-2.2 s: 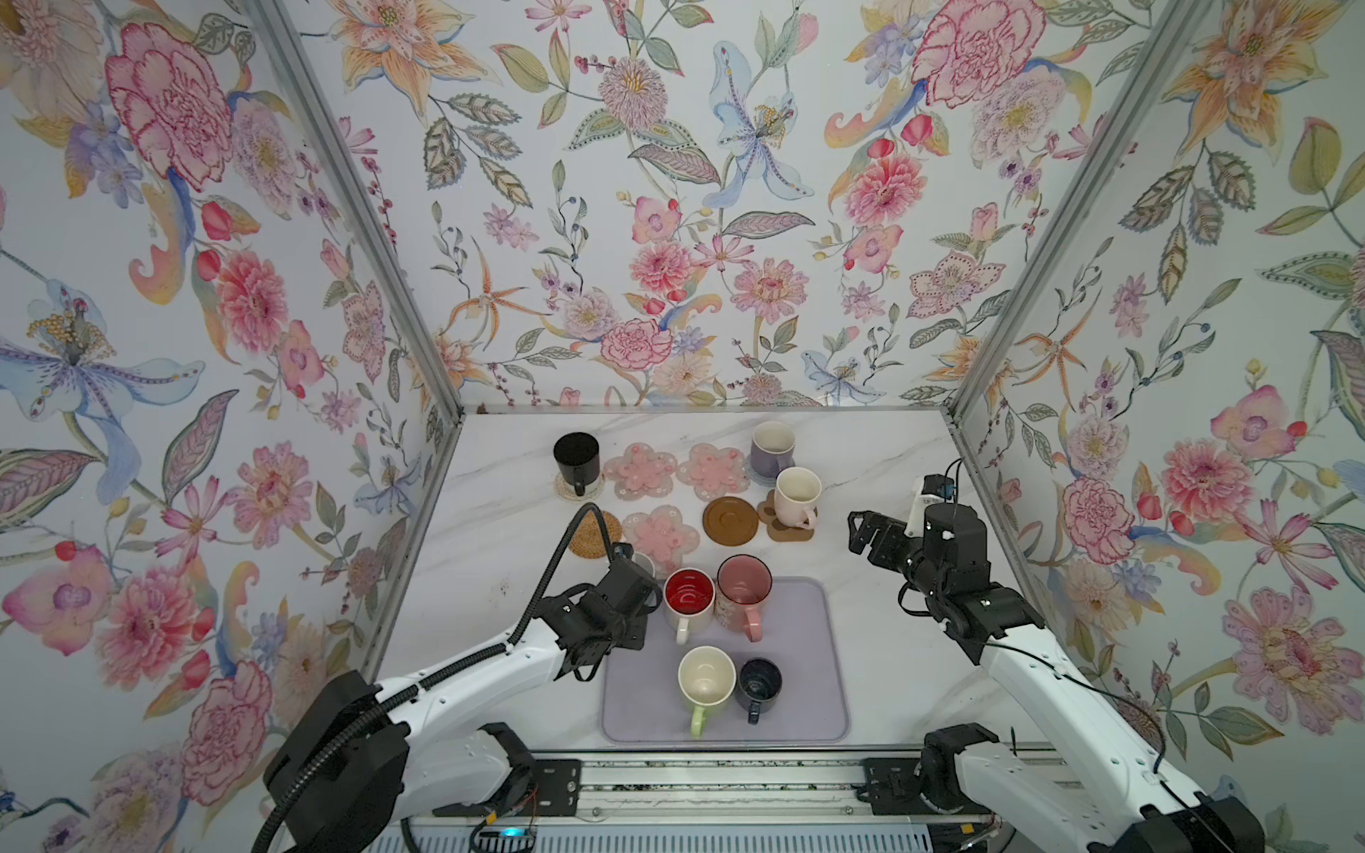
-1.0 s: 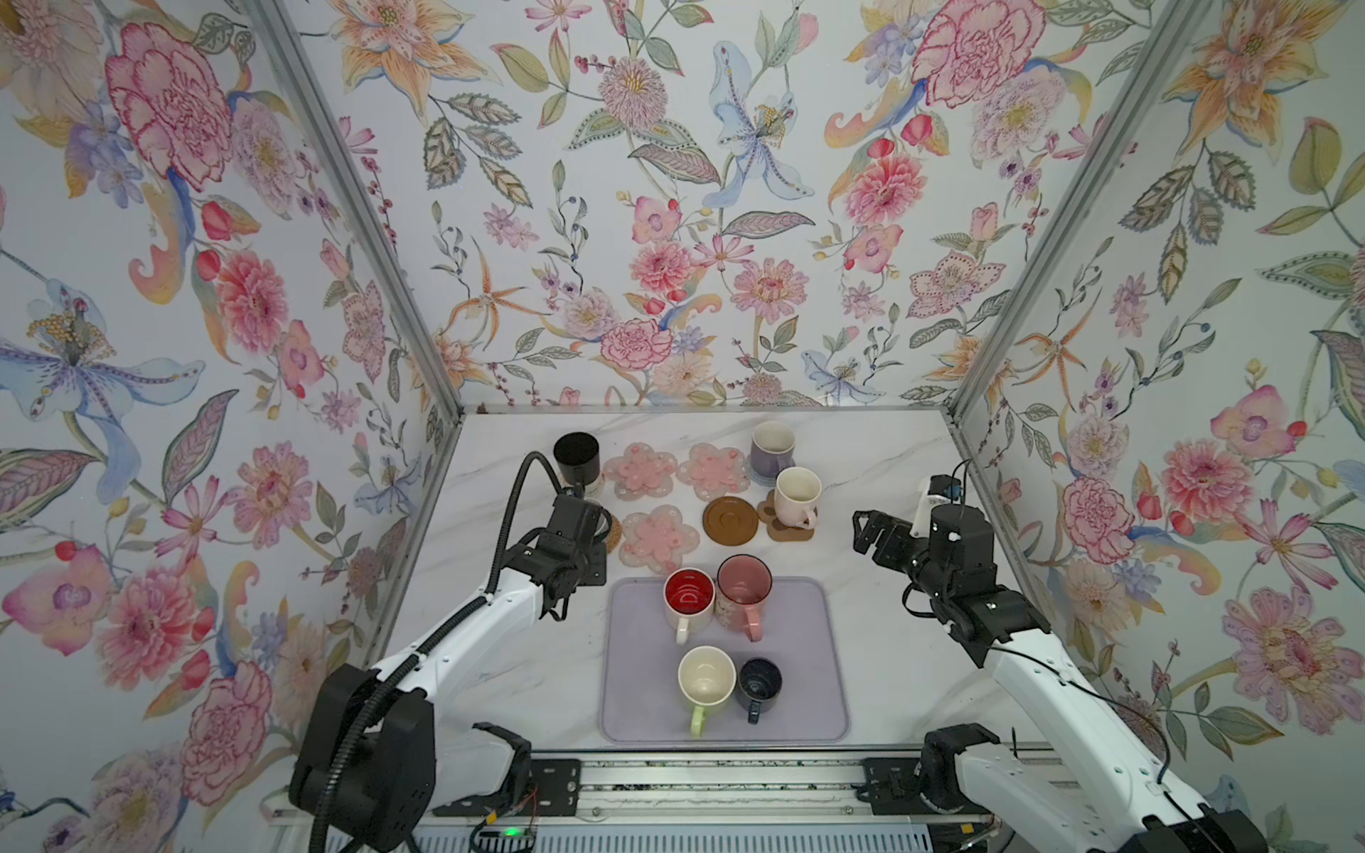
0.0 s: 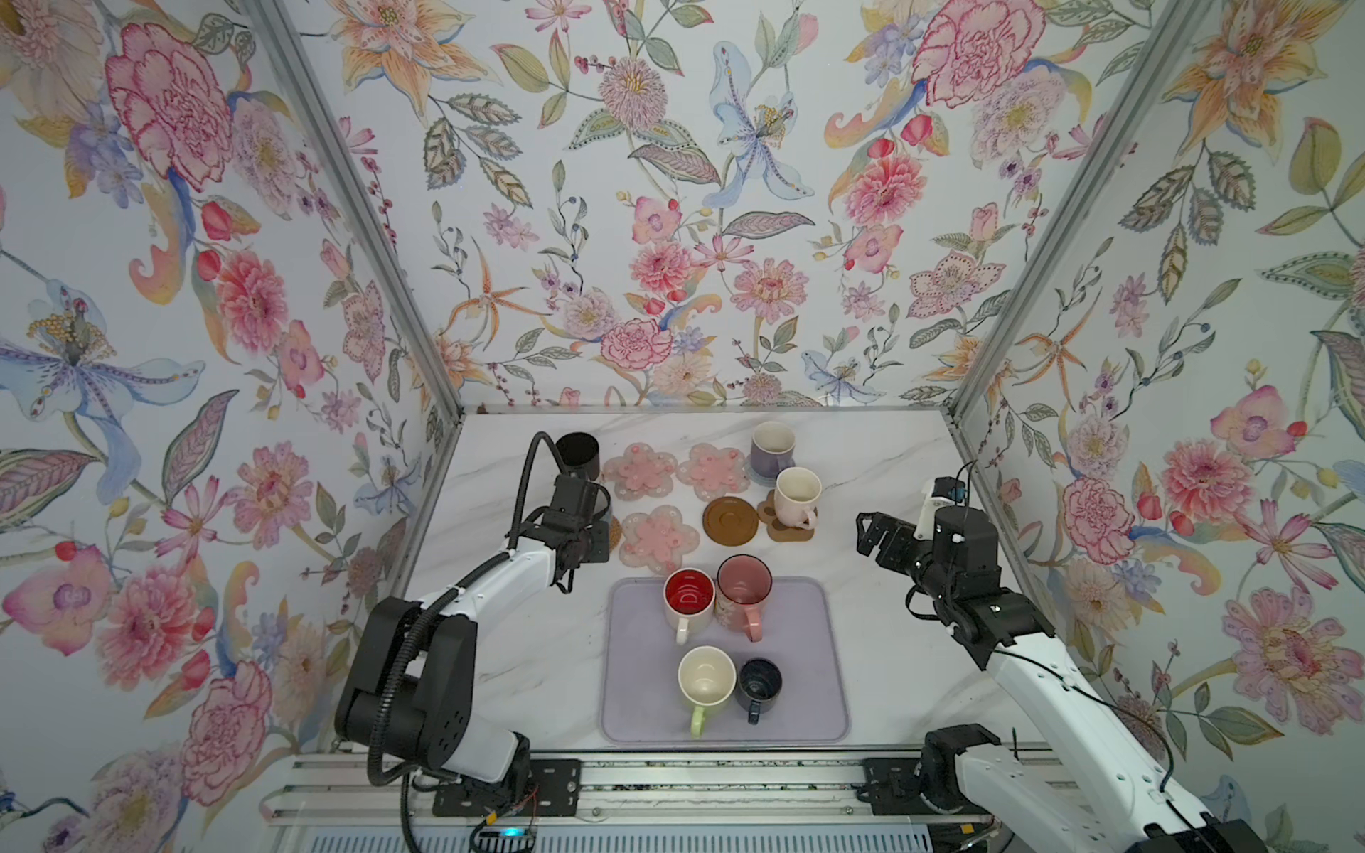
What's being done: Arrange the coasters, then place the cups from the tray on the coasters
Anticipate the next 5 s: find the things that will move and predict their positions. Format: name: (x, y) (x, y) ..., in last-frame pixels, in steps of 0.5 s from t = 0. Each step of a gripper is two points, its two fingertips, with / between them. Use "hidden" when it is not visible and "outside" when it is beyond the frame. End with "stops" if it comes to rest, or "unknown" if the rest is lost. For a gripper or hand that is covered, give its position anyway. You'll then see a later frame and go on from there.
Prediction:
left gripper: (582, 531)/(593, 533) (582, 531)/(593, 533) (580, 530)/(595, 532) (565, 537)/(599, 536) (550, 567)/(582, 565) stops
right gripper: (860, 550)/(860, 514) (860, 550)/(860, 514) (860, 551)/(860, 514) (860, 552)/(860, 516) (859, 554)/(858, 519) (841, 579)/(837, 545) (807, 630)/(802, 596) (781, 674)/(780, 642) (756, 718)/(757, 688) (750, 722)/(754, 699) (749, 715)/(756, 702)

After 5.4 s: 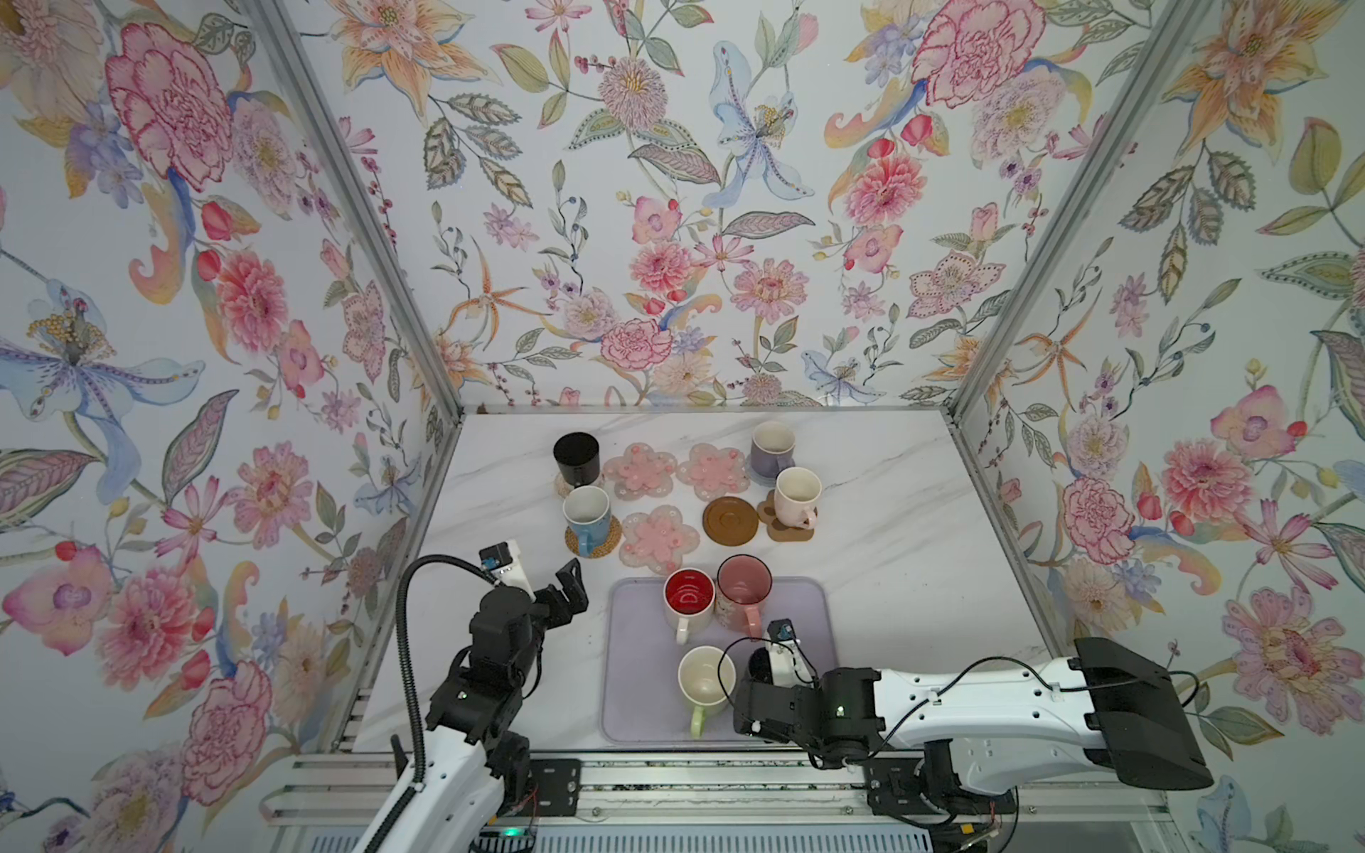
small navy mug: (768, 674) (770, 670) (817, 642) (801, 532) (751, 467) (721, 454) stops
right gripper: (749, 710)/(757, 704) (751, 706)/(759, 699) (796, 678)/(804, 672) (792, 561)/(802, 556) (750, 491)/(761, 487) (723, 475)/(734, 470) (715, 473)/(726, 469) stops

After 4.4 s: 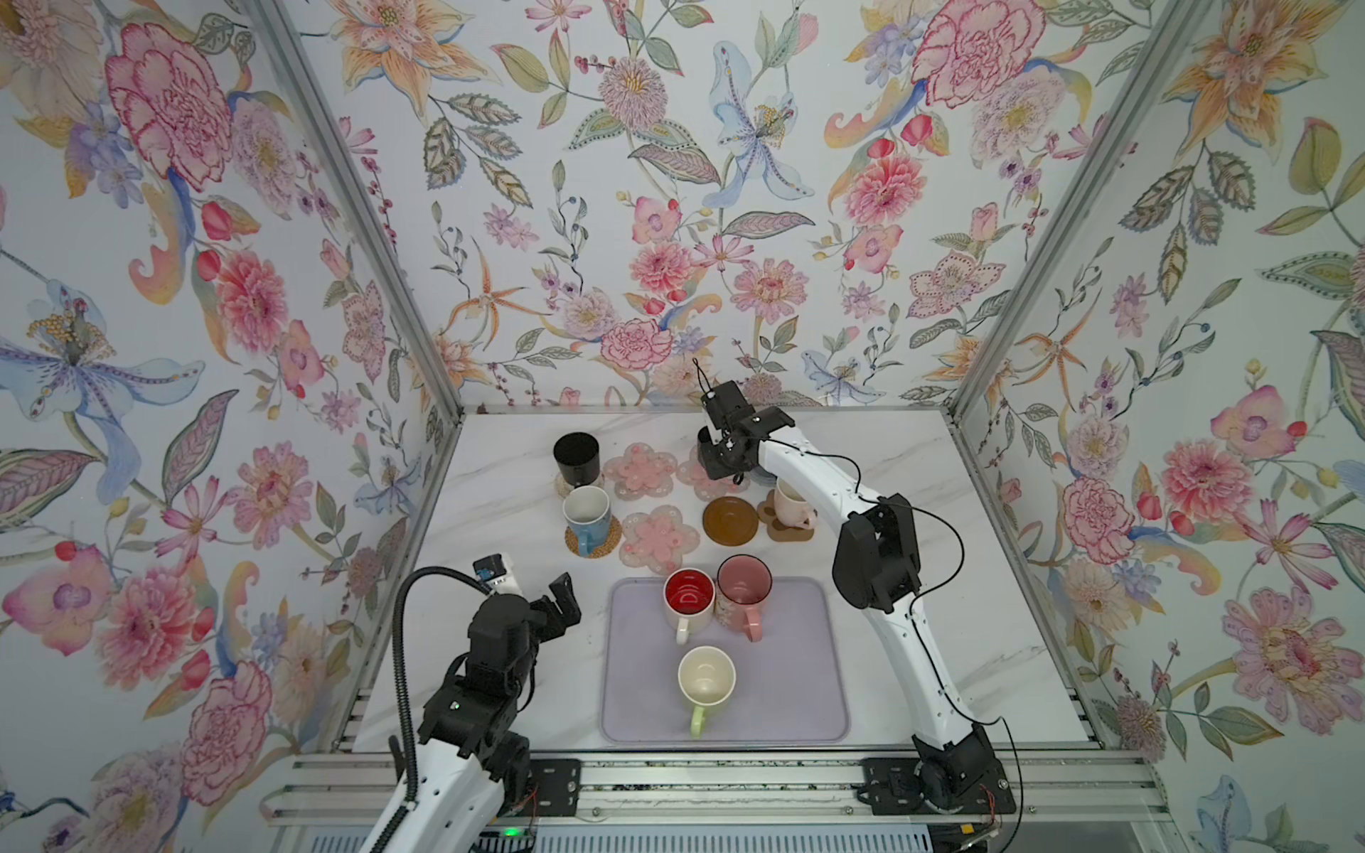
left gripper: (535, 578)/(565, 576) (535, 578)/(565, 576) (535, 578)/(565, 576) (535, 578)/(565, 576) (535, 576)/(565, 574) (537, 576)/(569, 574) (554, 574)/(587, 569) (610, 612)/(640, 609) (640, 660)/(668, 661) (668, 709)/(694, 713) (684, 720)/(711, 728)
right gripper: (712, 465)/(723, 461) (712, 476)/(723, 471) (710, 477)/(724, 470) (711, 476)/(725, 464) (732, 461)/(727, 426) (800, 554)/(796, 516) (806, 542)/(804, 503) (808, 542)/(806, 503) (808, 545)/(807, 507) stops

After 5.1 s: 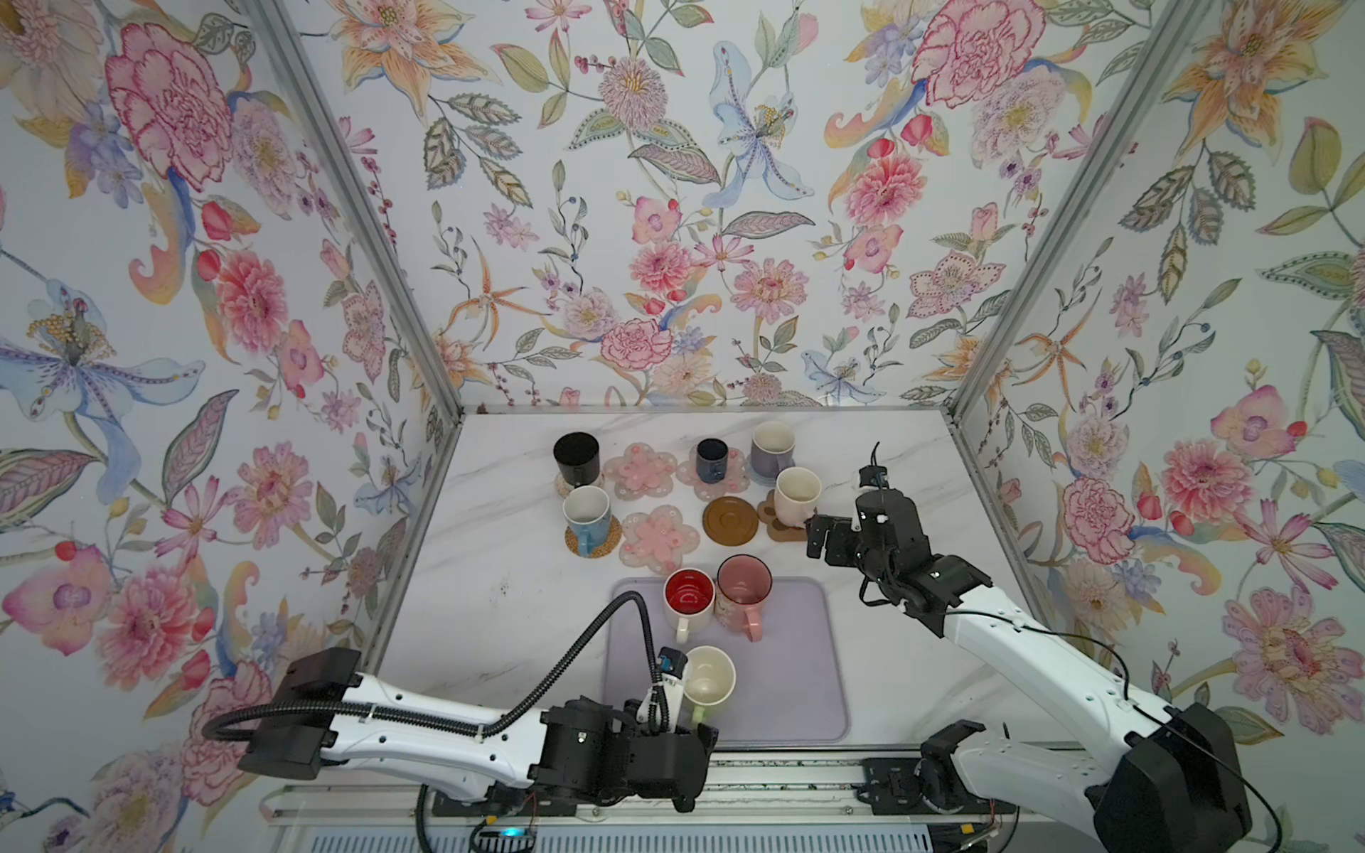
light green mug: (706, 682) (706, 682) (706, 682) (706, 682) (691, 680) (644, 608) (646, 512) hidden hidden hidden hidden
left gripper: (687, 721)/(714, 729) (691, 719)/(708, 721) (693, 719)/(704, 721) (693, 719)/(704, 721) (680, 714)/(691, 717) (638, 642)/(648, 644) (640, 539)/(650, 541) (645, 487)/(656, 489) (653, 461)/(664, 464) stops
right gripper: (811, 554)/(808, 516) (811, 554)/(808, 516) (811, 554)/(808, 516) (808, 554)/(806, 516) (808, 554)/(806, 516) (813, 552)/(811, 514) (827, 558)/(825, 519) (835, 567)/(834, 528) stops

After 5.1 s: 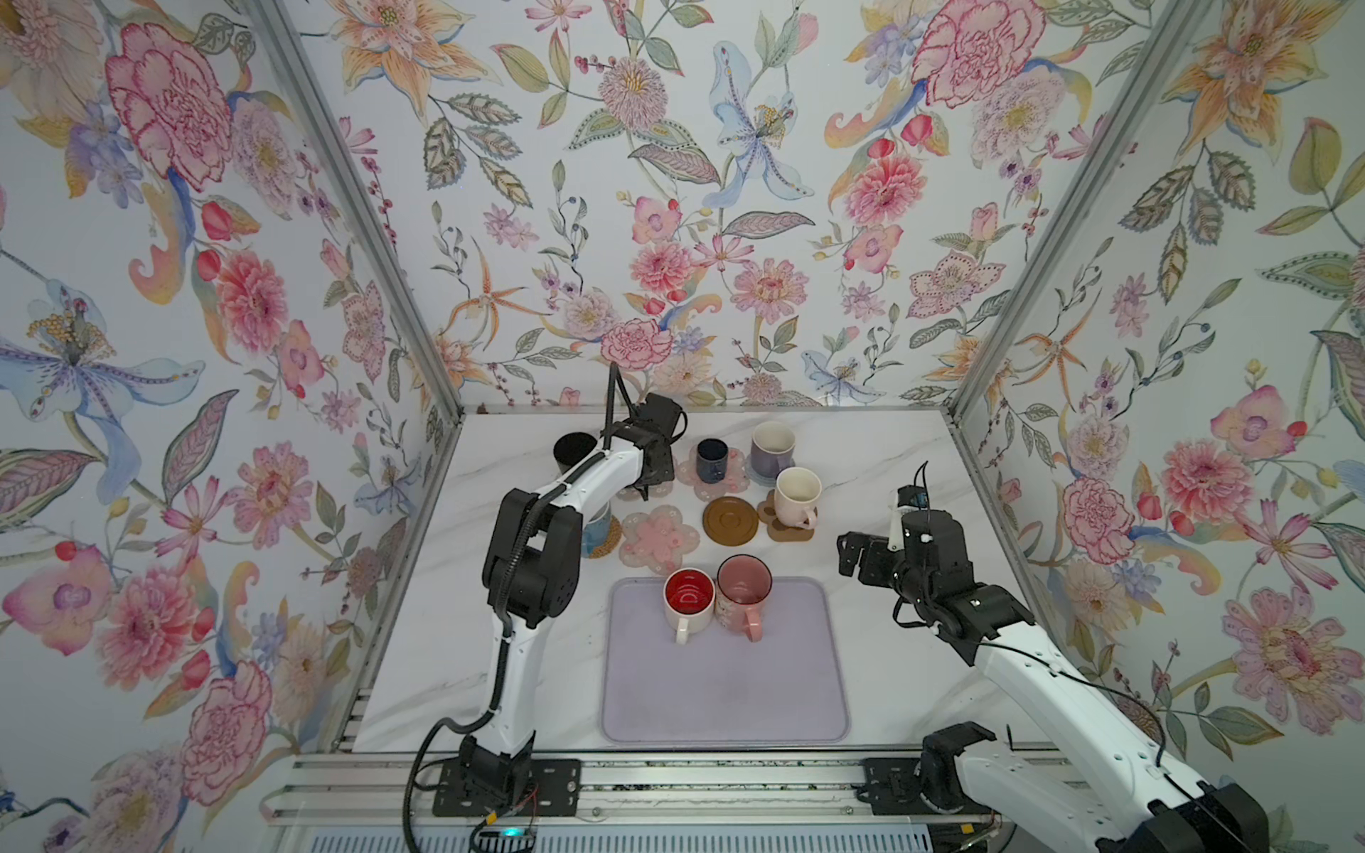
left gripper: (642, 461)/(653, 463) (640, 467)/(651, 469) (639, 468)/(651, 470) (638, 469)/(651, 471) (636, 458)/(670, 458) (591, 439)/(621, 435) (563, 529)/(596, 525) (560, 546)/(592, 542) stops
right gripper: (840, 574)/(840, 535) (842, 574)/(840, 535) (842, 574)/(841, 535) (842, 574)/(842, 535) (842, 574)/(842, 535) (845, 574)/(842, 535) (840, 572)/(838, 534) (824, 583)/(817, 545) (797, 612)/(788, 574) (768, 644)/(761, 607) (753, 655)/(748, 623)

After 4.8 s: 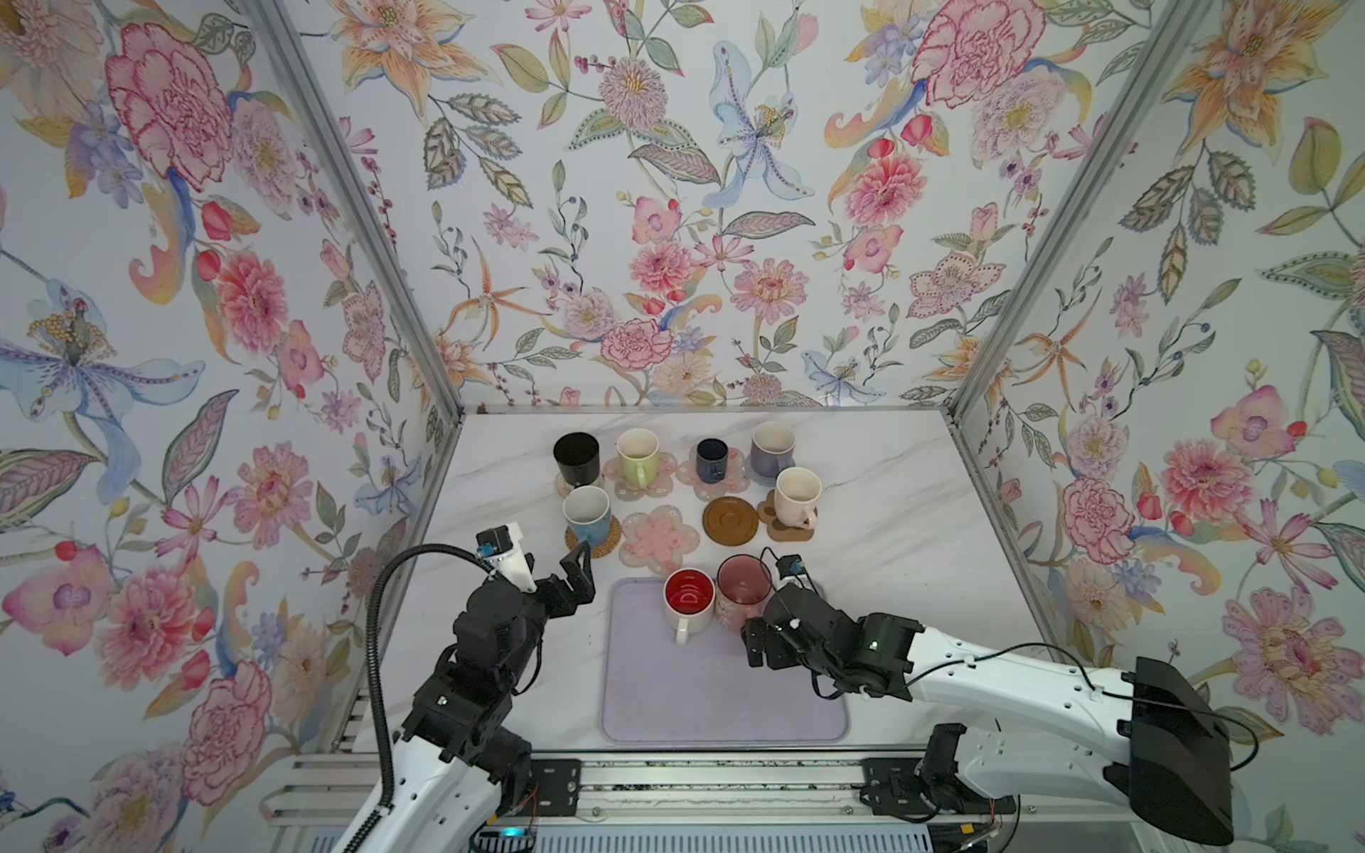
pink mug: (742, 593) (742, 593) (746, 591) (757, 597) (772, 585) (762, 547) (743, 520) (736, 509) stops
left gripper: (554, 548)/(587, 544) (553, 550)/(584, 546) (551, 552)/(583, 548) (549, 555)/(581, 551) (547, 557)/(579, 552) (541, 560)/(573, 555) (536, 564)/(568, 560) stops
right gripper: (753, 661)/(747, 625) (753, 649)/(750, 621) (751, 635)/(757, 622) (762, 637)/(770, 629) (777, 626)/(785, 617) (765, 585)/(775, 578) (744, 553)/(754, 546) (737, 540)/(747, 534) (736, 535)/(746, 528) stops

